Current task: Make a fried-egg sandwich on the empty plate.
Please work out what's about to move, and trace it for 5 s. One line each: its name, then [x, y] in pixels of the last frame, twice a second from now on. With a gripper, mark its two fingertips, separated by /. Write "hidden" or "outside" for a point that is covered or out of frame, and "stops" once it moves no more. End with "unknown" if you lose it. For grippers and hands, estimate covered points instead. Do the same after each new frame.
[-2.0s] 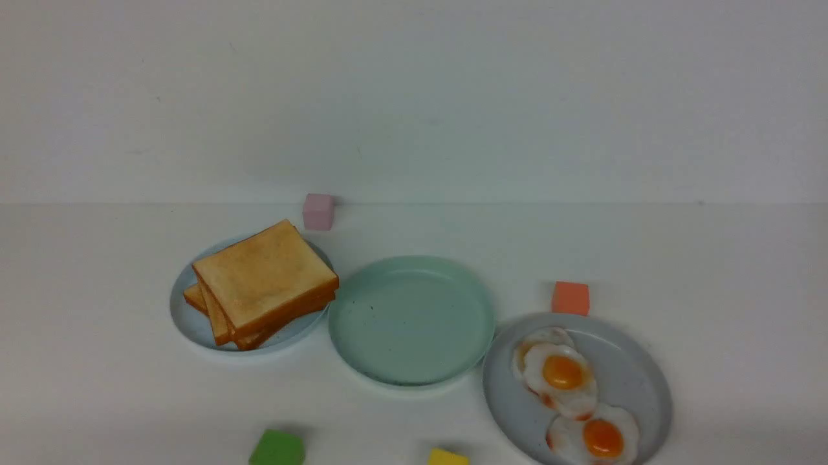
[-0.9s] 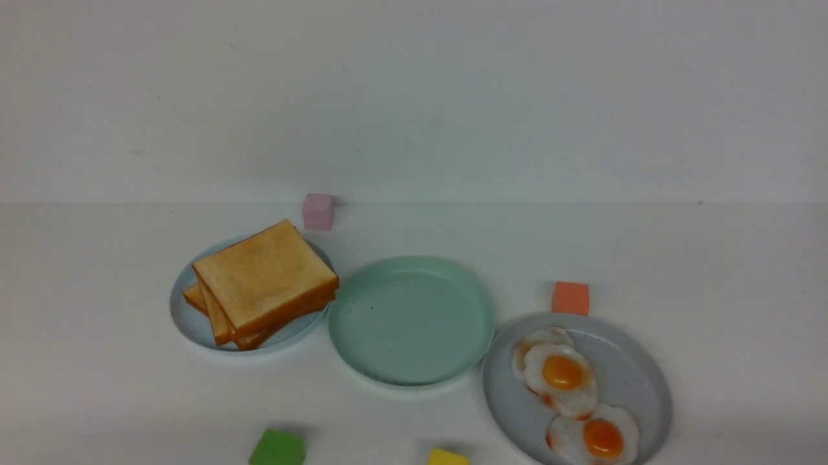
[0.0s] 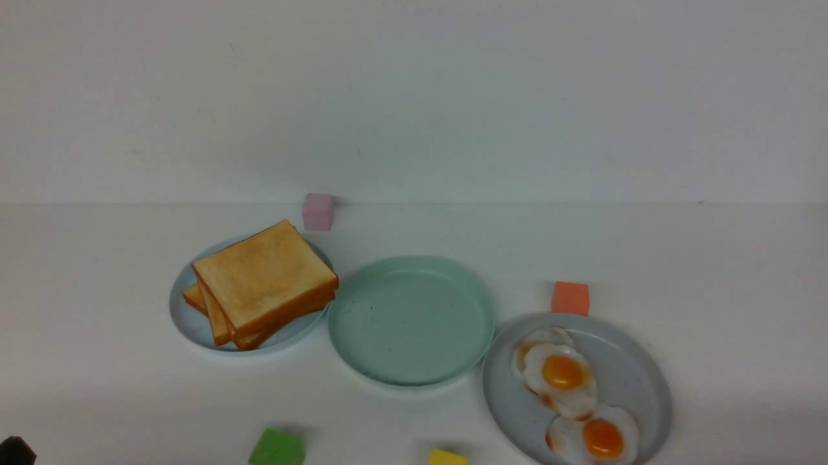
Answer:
toast slice: [265, 275] [265, 275] [265, 275] [265, 275] [265, 275] [265, 275] [266, 275] [298, 275] [374, 275] [418, 283] [415, 302]
robot's left gripper: outside/[22, 455] outside outside [108, 268]/[134, 251] [190, 276]/[212, 259] [201, 293]/[231, 273] [216, 300]/[238, 285] [215, 248]/[217, 247] [331, 226]/[332, 225] [378, 278]/[382, 277] [339, 268]/[372, 260]
robot's right gripper: outside outside outside outside [762, 307]/[793, 312] [759, 313]/[789, 318] [759, 315]/[789, 320] [759, 318]/[790, 322] [759, 313]/[789, 318] [770, 311]/[802, 314] [750, 306]/[784, 308]

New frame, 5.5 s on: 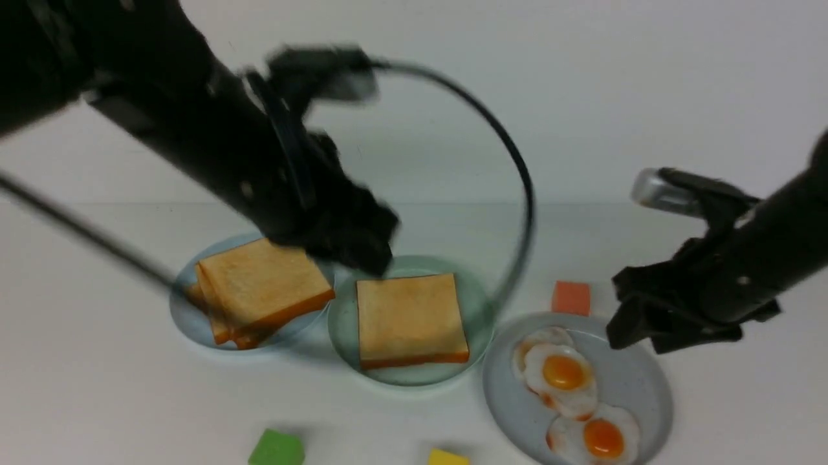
toast slice: [264, 283] [264, 283] [264, 283] [264, 283] [264, 283] [264, 283] [264, 283] [264, 283] [264, 283] [267, 281] [290, 276]
fried egg: [560, 378] [560, 378] [555, 381] [552, 382] [533, 324] [491, 303] [433, 306] [414, 307] stops
robot's left gripper: [358, 250]/[380, 257] [374, 325]/[374, 325] [369, 336]/[369, 336] [369, 336]/[369, 336] [283, 304]/[283, 304] [170, 385]/[170, 385] [166, 387]/[169, 388] [199, 336]/[203, 336] [202, 312]/[220, 298] [219, 306]/[244, 286] [229, 307]/[248, 291]
robot's right gripper: [613, 341]/[654, 344] [565, 381]/[598, 383] [570, 367]/[583, 372] [569, 376]/[581, 380] [583, 346]/[586, 346] [460, 266]/[463, 266] [425, 296]/[443, 293] [455, 152]/[482, 142] [476, 301]/[477, 301] [471, 316]/[473, 315] [473, 324]/[476, 322]

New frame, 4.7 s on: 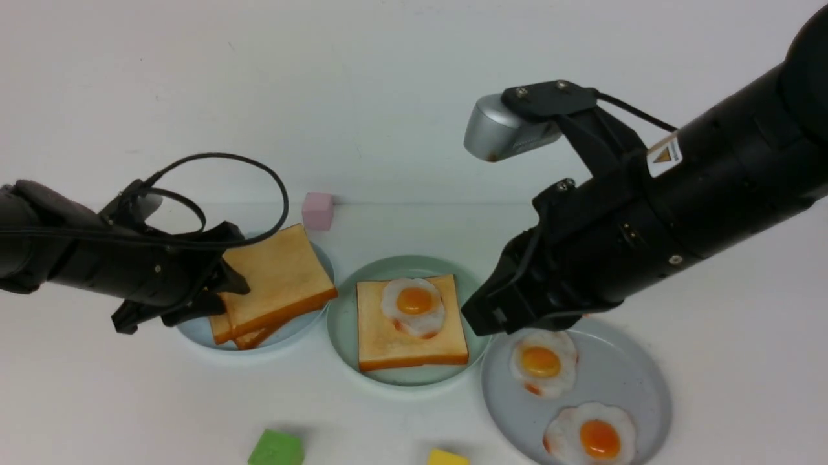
toast slice: [269, 280] [305, 273] [367, 274] [407, 295] [406, 305] stops
robot's left gripper: [225, 303]/[247, 285] [238, 301]/[244, 296] [333, 282]/[336, 280] [365, 320]/[368, 318] [337, 304]/[371, 290] [250, 295]/[266, 289] [219, 380]/[219, 380] outside outside outside outside
robot's right gripper: [472, 320]/[474, 318] [474, 328]/[478, 325] [520, 316]/[528, 312] [551, 307]/[563, 303] [550, 308]/[566, 304] [672, 272]/[686, 266] outside outside stops

